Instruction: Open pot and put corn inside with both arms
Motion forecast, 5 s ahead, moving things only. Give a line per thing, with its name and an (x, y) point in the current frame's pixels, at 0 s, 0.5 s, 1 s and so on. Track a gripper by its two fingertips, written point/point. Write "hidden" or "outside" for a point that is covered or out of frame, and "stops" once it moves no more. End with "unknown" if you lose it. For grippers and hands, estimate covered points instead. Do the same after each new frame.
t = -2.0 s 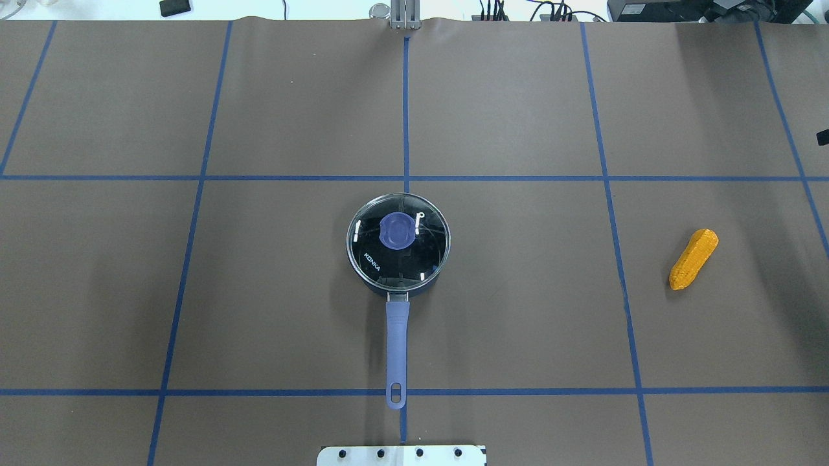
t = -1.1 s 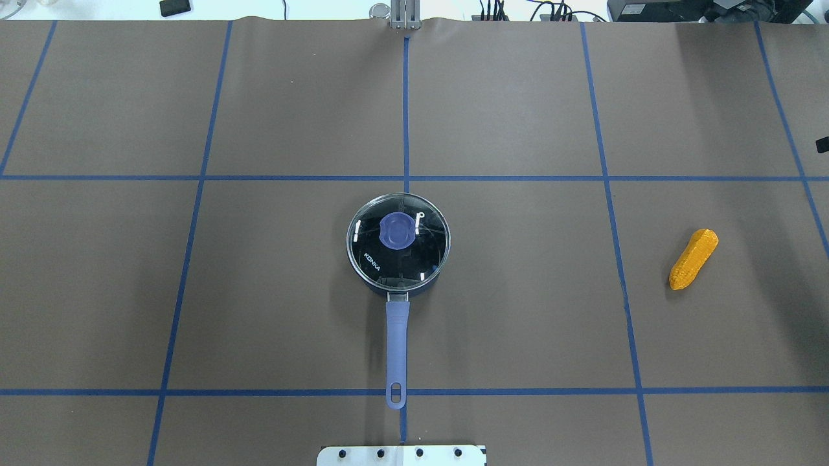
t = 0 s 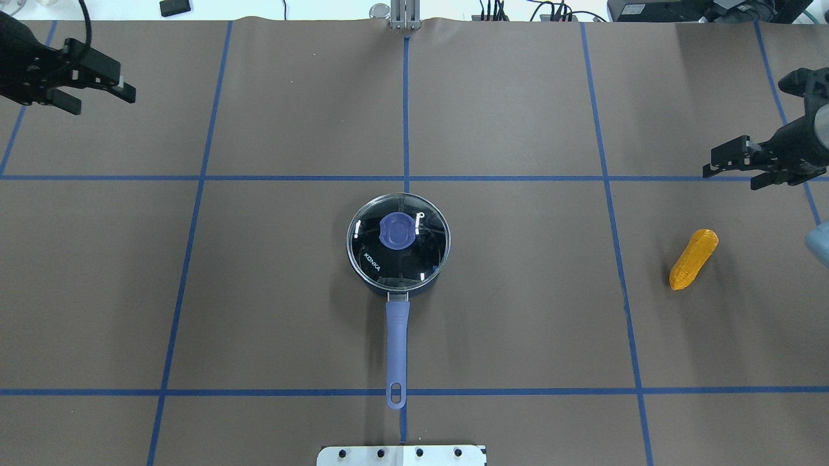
yellow corn cob: (693, 259) (693, 259) (693, 259) (693, 259) (693, 259) (691, 260) (689, 260) (692, 246) (693, 216) (683, 204) (673, 192)
robot's left gripper: (80, 107)/(131, 97) (183, 132)/(236, 118) (265, 158)/(322, 145) (322, 173)/(378, 161) (349, 187)/(405, 177) (360, 195)/(416, 187) (365, 204)/(419, 197) (371, 222)/(424, 217) (372, 227)/(420, 223) (383, 226)/(418, 224) (385, 217)/(419, 216)
robot's right gripper: (707, 175)/(752, 185) (697, 223)/(744, 232) (698, 253)/(746, 259) (685, 255)/(732, 260) (673, 248)/(720, 253) (676, 251)/(707, 254) (680, 252)/(699, 254) (688, 234)/(706, 238) (684, 205)/(702, 210) (683, 198)/(701, 204) (670, 188)/(688, 193)

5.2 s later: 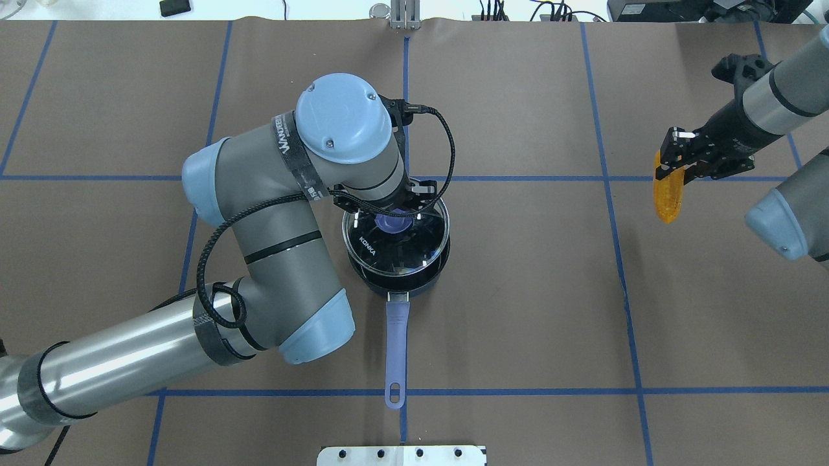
glass lid with blue knob: (395, 228) (315, 216) (235, 203) (180, 204) (143, 215) (113, 228) (92, 243) (85, 249) (85, 252) (91, 249) (94, 249)
yellow corn cob: (668, 186) (599, 190) (529, 193) (481, 206) (448, 226) (424, 241) (411, 252) stops
robot's left gripper: (377, 209)/(412, 209) (307, 193)/(341, 196) (219, 182)/(251, 190) (148, 180)/(177, 190) (107, 200)/(133, 211) (81, 220)/(106, 231) (70, 228)/(95, 240) (65, 232)/(90, 244) (67, 235)/(92, 246) (73, 232)/(98, 243) (72, 229)/(102, 242)
robot's right gripper: (658, 177)/(676, 183) (602, 158)/(621, 165) (521, 169)/(541, 177) (461, 196)/(480, 204) (426, 218)/(446, 226) (408, 231)/(427, 238) (405, 238)/(424, 245) (390, 230)/(424, 240) (387, 197)/(438, 214) (394, 175)/(446, 193) (396, 169)/(448, 188)

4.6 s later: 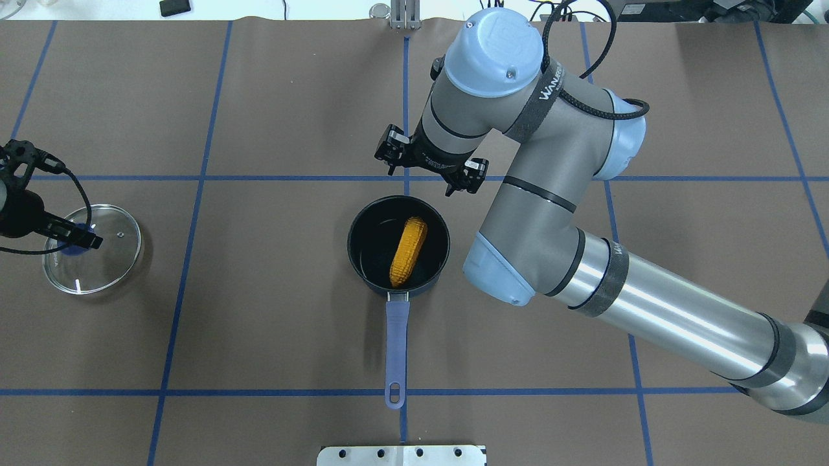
robot's left gripper: (74, 232)/(98, 243) (72, 228)/(103, 242) (72, 208)/(110, 224) (12, 158)/(49, 179) outside outside outside outside outside stops
robot's right gripper: (395, 174)/(447, 192) (397, 168)/(449, 187) (453, 135)/(505, 151) (573, 99)/(624, 106) (683, 91)/(733, 93) (741, 110)/(790, 109) (816, 111)/outside outside outside outside outside

